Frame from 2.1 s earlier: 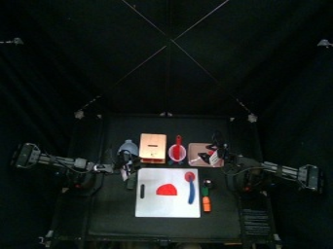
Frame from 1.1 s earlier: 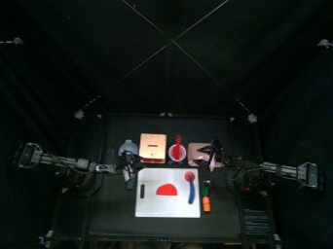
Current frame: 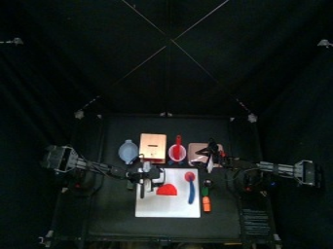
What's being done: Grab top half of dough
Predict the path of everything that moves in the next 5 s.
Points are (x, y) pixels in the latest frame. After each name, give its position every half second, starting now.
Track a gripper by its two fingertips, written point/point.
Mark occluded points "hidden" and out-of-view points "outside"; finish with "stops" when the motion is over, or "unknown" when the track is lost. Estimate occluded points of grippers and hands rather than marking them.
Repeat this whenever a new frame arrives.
robot's left gripper: (163, 173)/(163, 186) (167, 182)/(166, 194) (167, 183)/(166, 195) (167, 184)/(165, 196) (167, 185)/(166, 197) (166, 184)/(165, 196) stops

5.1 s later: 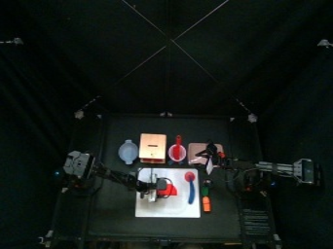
red dough piece: (166, 190) (166, 190) (166, 190) (166, 190) (166, 190) (166, 184) (163, 175) (160, 167) stops
robot's left gripper: (164, 186)/(164, 197) (164, 185)/(163, 196) (163, 184)/(163, 196) (163, 185)/(163, 196) (163, 185)/(162, 195) (163, 181)/(163, 190) (163, 173)/(164, 183) (161, 169)/(163, 179) (161, 171)/(162, 181) (161, 171)/(161, 182) (159, 168)/(159, 177)

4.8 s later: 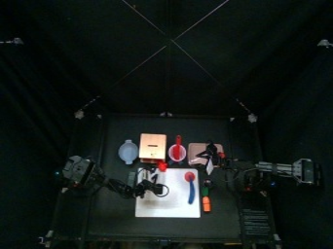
robot's left gripper: (159, 168)/(159, 178) (163, 169)/(162, 179) (164, 165)/(162, 175) (165, 164)/(163, 174) (164, 164)/(163, 173) (165, 164)/(164, 171) (166, 165)/(165, 172) (166, 172)/(165, 180) (166, 167)/(165, 177) stops

